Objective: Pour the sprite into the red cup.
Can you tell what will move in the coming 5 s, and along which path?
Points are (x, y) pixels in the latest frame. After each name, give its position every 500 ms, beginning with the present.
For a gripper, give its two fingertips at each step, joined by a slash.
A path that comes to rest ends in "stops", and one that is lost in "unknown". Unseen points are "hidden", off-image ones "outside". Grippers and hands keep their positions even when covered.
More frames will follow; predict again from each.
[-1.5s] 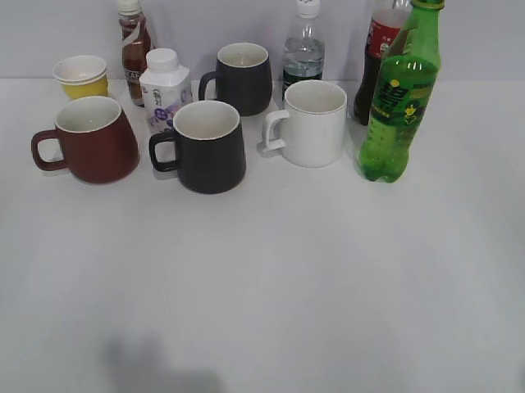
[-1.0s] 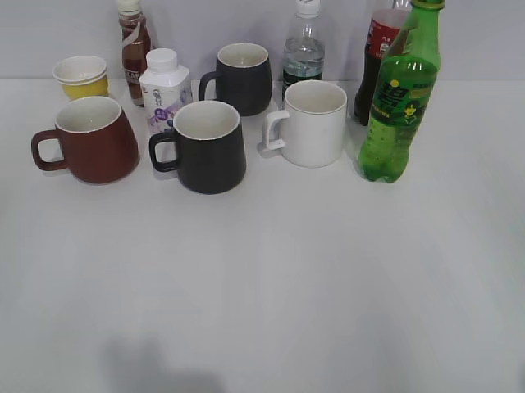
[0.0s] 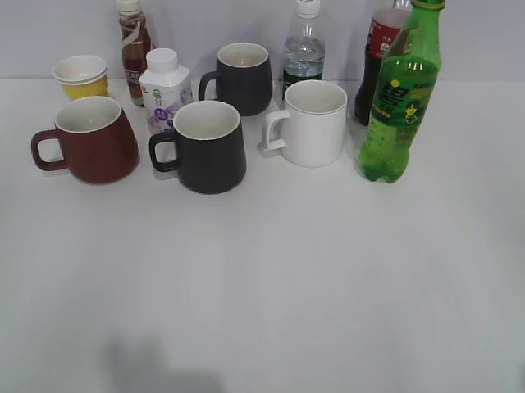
red mug: (92, 140) (92, 140) (92, 140) (92, 140) (97, 137) (101, 133) (106, 130) (87, 131) (61, 143) (90, 165) (119, 179)
green Sprite bottle: (401, 93) (401, 93) (401, 93) (401, 93) (401, 93) (401, 93) (401, 93) (401, 93) (402, 93) (403, 88) (403, 82)
robot's left gripper: outside outside outside outside (10, 160)/(37, 161) (41, 144)/(66, 146) (72, 128)/(80, 129) (58, 129)/(64, 130) (9, 124)/(15, 125) (47, 134)/(54, 136) (88, 145)/(94, 148)
robot's right gripper: outside outside outside outside (498, 102)/outside (494, 108)/outside (479, 115)/outside (425, 138)/(472, 123) (379, 137)/(421, 126) (364, 124)/(401, 114) (364, 121)/(389, 114)

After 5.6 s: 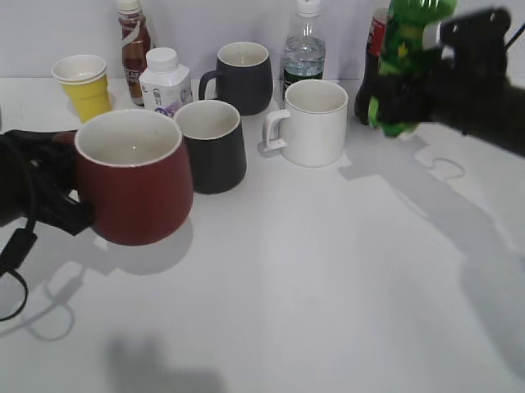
red mug: (130, 176) (188, 187) (231, 193) (252, 192) (266, 194) (267, 199) (268, 206) (269, 217) (269, 220) (270, 226) (270, 226)
green Sprite bottle: (409, 41) (388, 28) (370, 28) (358, 47) (352, 64) (353, 76) (354, 87) stops
robot's left gripper: (94, 140)/(100, 143) (156, 140)/(160, 144) (227, 151)/(232, 155) (236, 150)/(241, 154) (246, 143)/(250, 148) (247, 145)/(251, 150) (251, 151)/(254, 156) (254, 164)/(257, 169) (255, 164)/(258, 169) (258, 168)/(261, 174) (258, 168)/(261, 174)
robot's right gripper: (371, 80)/(398, 70) (356, 45)/(381, 24) (344, 76)/(359, 42) (349, 73)/(357, 35) (350, 76)/(354, 37) (357, 79)/(356, 42) (358, 78)/(355, 43) (358, 78)/(355, 43) (358, 77)/(355, 43) stops

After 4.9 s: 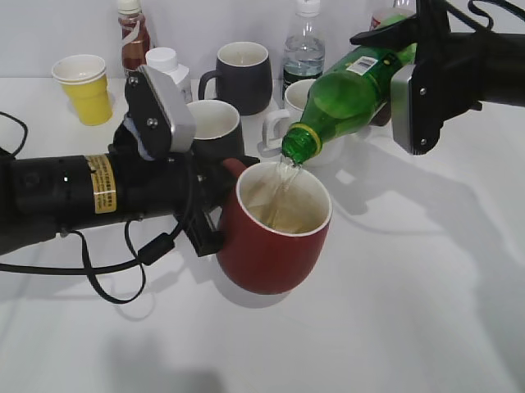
red mug: (270, 226) (270, 226) (270, 227) (235, 184) (176, 114) (125, 63) (105, 92) (90, 119) (100, 139) (103, 140) (106, 141)
green Sprite bottle: (354, 91) (354, 91) (354, 91) (370, 65) (399, 32) (424, 11) (431, 35) (437, 53) (436, 52) (424, 58) (416, 79)
robot's left gripper: (258, 168)/(261, 174) (257, 168)/(261, 174) (258, 169)/(261, 174) (250, 152)/(254, 157) (198, 79)/(203, 83) (65, 27)/(70, 29) (35, 68)/(41, 69) (56, 110)/(61, 111) (66, 128)/(71, 128) (69, 126)/(85, 130) (54, 139)/(72, 143)
robot's right gripper: (359, 74)/(356, 40) (359, 74)/(356, 40) (360, 73)/(356, 40) (354, 79)/(358, 43) (358, 45)/(379, 20) (397, 37)/(424, 32) (406, 80)/(432, 79) (401, 84)/(427, 80) (401, 82)/(427, 79) (388, 89)/(413, 83) (379, 113)/(403, 107)

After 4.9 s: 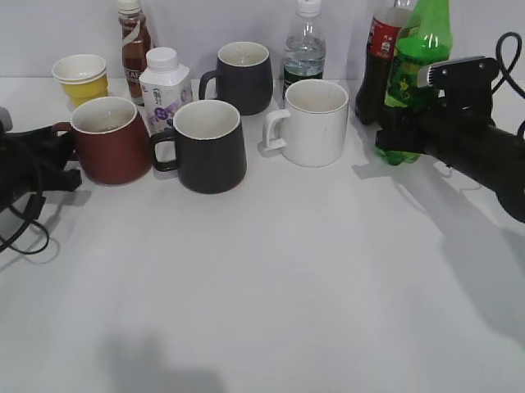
robot's left gripper: (57, 135)/(74, 139) (30, 136)/(50, 139) (2, 152)/(21, 151) outside/(3, 197) outside outside stops
robot's right gripper: (380, 112)/(404, 106) (372, 122)/(412, 113) (388, 161)/(430, 155) (442, 189)/(490, 187) outside outside stops

